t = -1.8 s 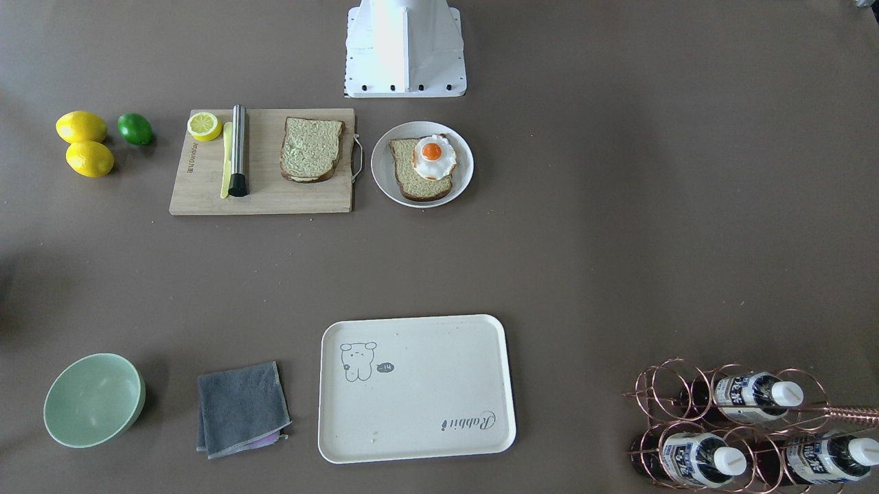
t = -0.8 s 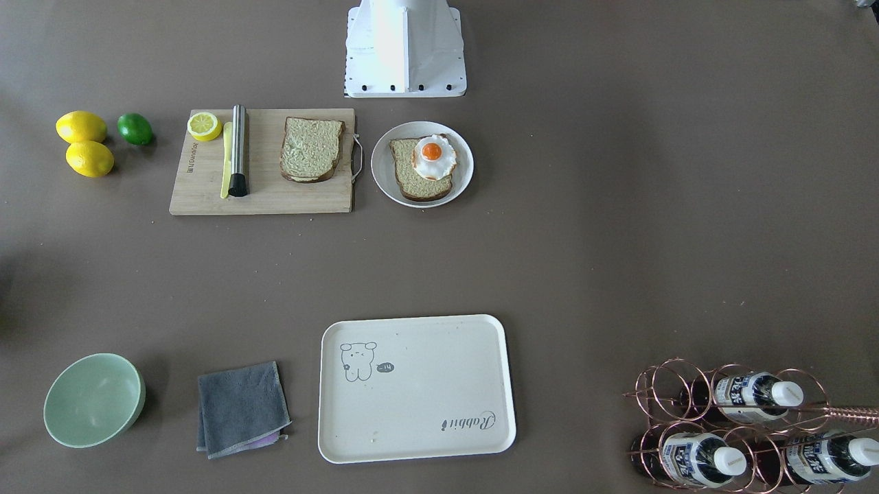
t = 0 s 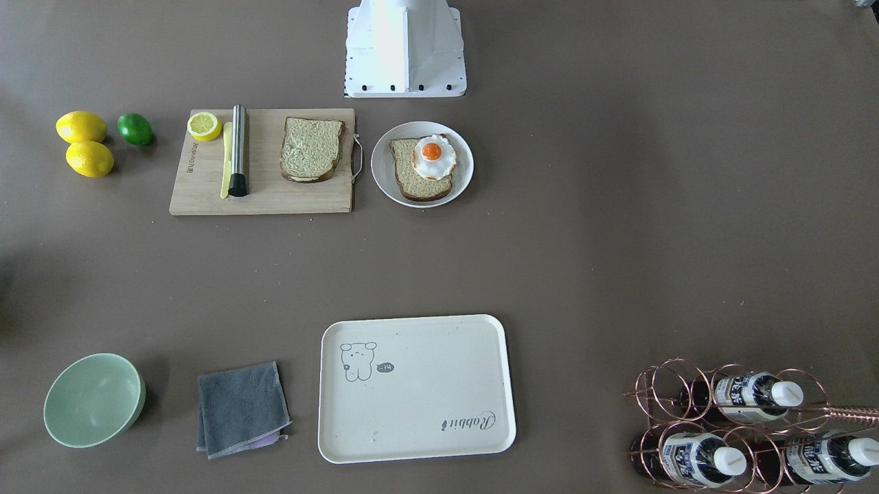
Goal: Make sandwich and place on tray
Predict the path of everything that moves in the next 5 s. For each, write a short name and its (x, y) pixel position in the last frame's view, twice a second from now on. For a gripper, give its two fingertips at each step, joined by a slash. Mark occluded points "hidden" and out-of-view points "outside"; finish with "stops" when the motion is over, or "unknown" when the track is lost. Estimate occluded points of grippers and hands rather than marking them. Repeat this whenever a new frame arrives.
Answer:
robot's left gripper: outside outside outside outside outside outside outside outside outside outside outside/(845, 201)

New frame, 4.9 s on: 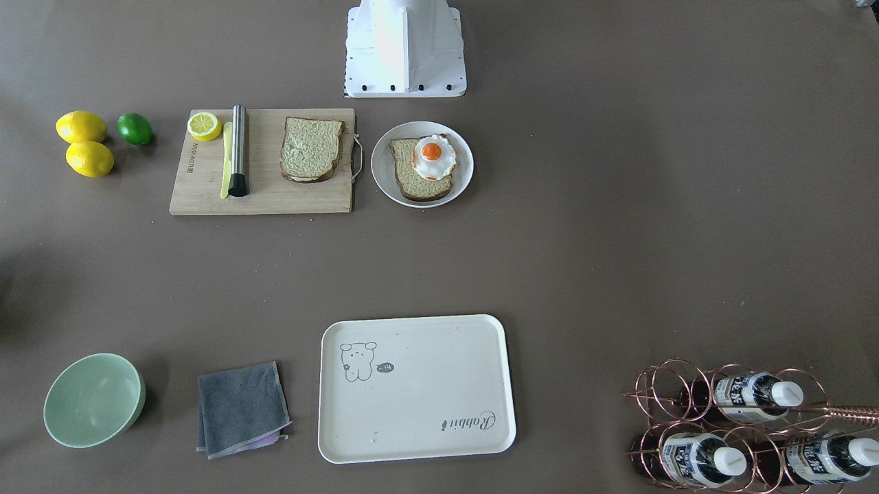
plain bread slice: (312, 148) (312, 148) (312, 148) (312, 148) (312, 148) (312, 148) (312, 148) (312, 148) (312, 148) (321, 146) (332, 142)
steel muddler with black tip: (238, 151) (238, 151) (238, 151) (238, 151) (238, 151) (238, 151) (238, 151) (239, 151) (240, 151) (249, 150) (260, 149)
robot's left gripper: outside/(868, 195) (812, 229)/(763, 212) (699, 234)/(656, 225) (637, 208)/(598, 200) (632, 206)/(592, 198) stops
robot's right gripper: outside outside (62, 214)/(14, 229) (215, 162)/(175, 171) (287, 132)/(248, 142) (301, 130)/(263, 140) (302, 135)/(263, 144) (299, 145)/(273, 151) (288, 150)/(281, 151) (286, 150)/(284, 150) (308, 144)/(306, 145)

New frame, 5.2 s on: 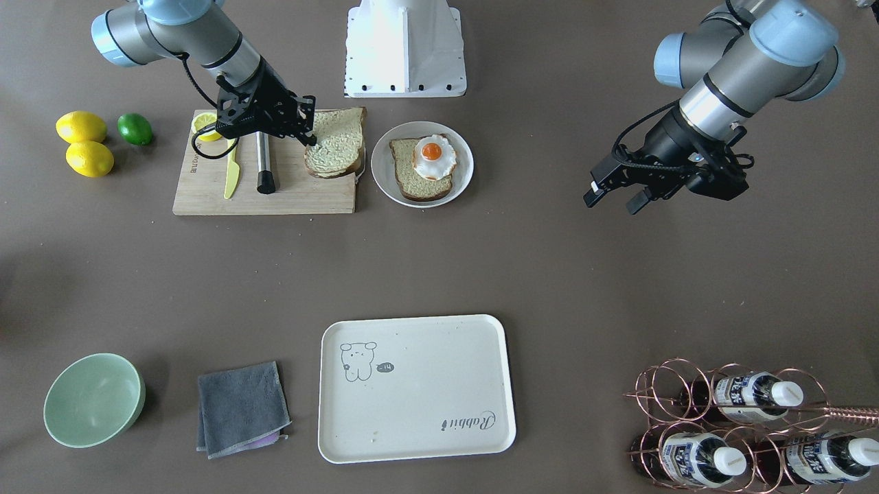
plain bread slice: (335, 141) (379, 146) (423, 150) (429, 154) (429, 159) (429, 162) (429, 162) (429, 162) (429, 162) (424, 154) (418, 151)
robot's left gripper: (627, 208)/(588, 201) (619, 210)/(579, 203) (616, 212)/(576, 206) (615, 213)/(576, 207) (602, 208)/(563, 200) (547, 189)/(512, 181) (490, 165)/(474, 160) (476, 155)/(464, 151) (474, 155)/(463, 151) (467, 154)/(465, 153) (461, 156)/(459, 155)
robot's right gripper: (328, 142)/(325, 143) (386, 139)/(383, 140) (407, 156)/(404, 156) (412, 159)/(398, 162) (414, 136)/(369, 147) (376, 114)/(328, 130) (335, 123)/(285, 137) (327, 130)/(277, 143) stops

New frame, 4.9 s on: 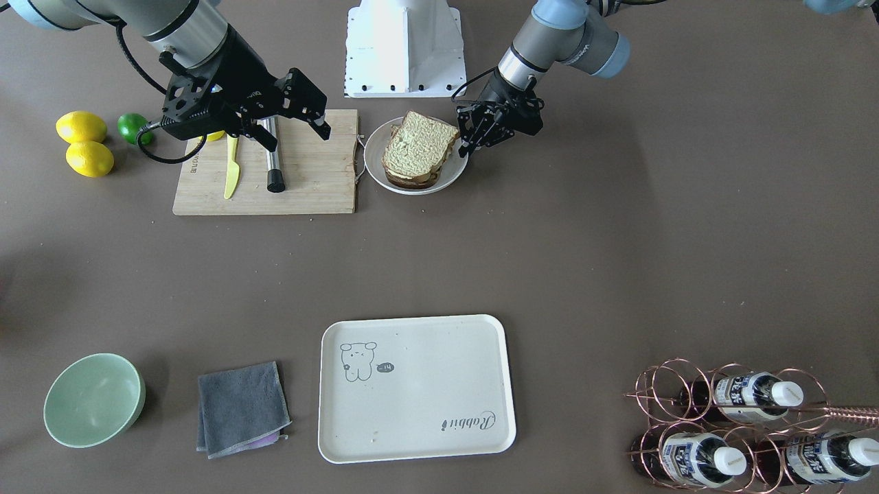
plain bread slice: (420, 147) (413, 160) (408, 190) (409, 293) (410, 391) (407, 388) (403, 385) (402, 385) (403, 390) stops
round white plate: (416, 155) (409, 169) (403, 199) (407, 302) (411, 398) (407, 394) stops
egg-topped bread slice: (415, 156) (407, 171) (402, 201) (405, 302) (408, 398) (405, 394) stops
robot's left gripper: (462, 154)/(461, 154) (458, 165)/(457, 165) (440, 205)/(438, 205) (434, 298)/(432, 298) (472, 361)/(471, 362) (470, 363)/(468, 364) (450, 347)/(449, 348) (475, 343)/(461, 351) (534, 329)/(501, 351) (624, 282)/(586, 296) (734, 262)/(681, 265)
robot's right gripper: (327, 135)/(277, 147) (325, 136)/(275, 147) (324, 135)/(275, 146) (324, 137)/(275, 148) (326, 144)/(277, 155) (325, 152)/(276, 162) (325, 153)/(276, 163) (325, 153)/(275, 163) (311, 158)/(261, 169) (208, 209)/(153, 219) outside

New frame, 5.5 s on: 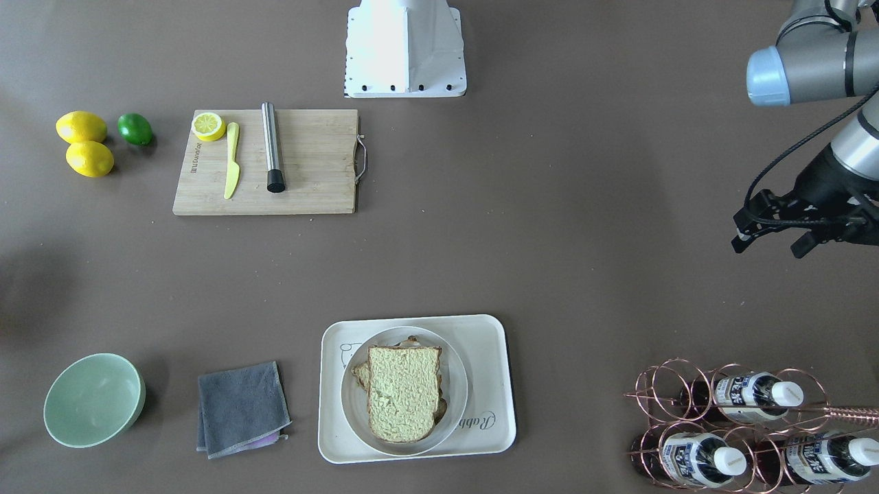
robot's left gripper: (828, 236)/(772, 228) (878, 197)/(825, 188) outside/(853, 158) outside/(877, 157) outside outside outside outside stops

